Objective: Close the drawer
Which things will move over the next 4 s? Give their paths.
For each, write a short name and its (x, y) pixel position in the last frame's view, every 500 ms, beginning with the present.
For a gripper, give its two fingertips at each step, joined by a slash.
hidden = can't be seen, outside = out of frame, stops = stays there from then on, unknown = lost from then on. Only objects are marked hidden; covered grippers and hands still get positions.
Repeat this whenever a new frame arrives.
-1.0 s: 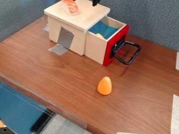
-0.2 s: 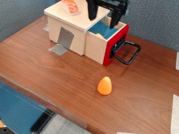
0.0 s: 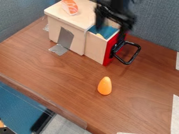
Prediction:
red-fronted wooden drawer: (107, 41) (107, 41) (107, 41) (107, 41) (107, 41) (107, 41) (102, 38) (96, 35) (90, 31)
black robot gripper: (98, 30)/(118, 41) (127, 53)/(147, 65) (140, 57)/(158, 69) (136, 56)/(150, 67) (131, 56)/(143, 64) (127, 55)/(135, 62) (120, 51)/(129, 58) (112, 46)/(123, 54) (104, 41)/(116, 49)

